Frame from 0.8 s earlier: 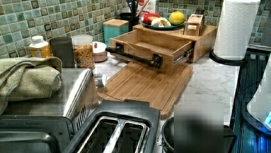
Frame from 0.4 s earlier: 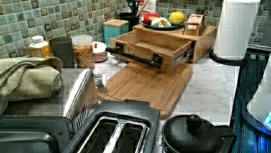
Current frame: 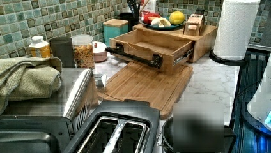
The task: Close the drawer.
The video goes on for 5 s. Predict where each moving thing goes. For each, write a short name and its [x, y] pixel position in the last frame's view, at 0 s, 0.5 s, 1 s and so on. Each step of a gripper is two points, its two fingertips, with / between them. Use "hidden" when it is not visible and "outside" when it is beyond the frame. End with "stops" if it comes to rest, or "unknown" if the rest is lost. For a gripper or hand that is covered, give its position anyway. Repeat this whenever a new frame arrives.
wooden drawer with black handle: [150, 50] [150, 50] [150, 50] [150, 50] [150, 50] [151, 50] [152, 49] [156, 47] [164, 43] [170, 40] [172, 38]
black robot gripper: outside [130, 21]/[132, 21] [124, 31]/[126, 32] [124, 49]/[126, 49] [127, 65]/[130, 65] [130, 70]/[133, 71] [133, 67]/[136, 68] [137, 61]/[140, 62] [148, 55]/[151, 55] [155, 51]/[158, 51] [158, 49]/[160, 49]

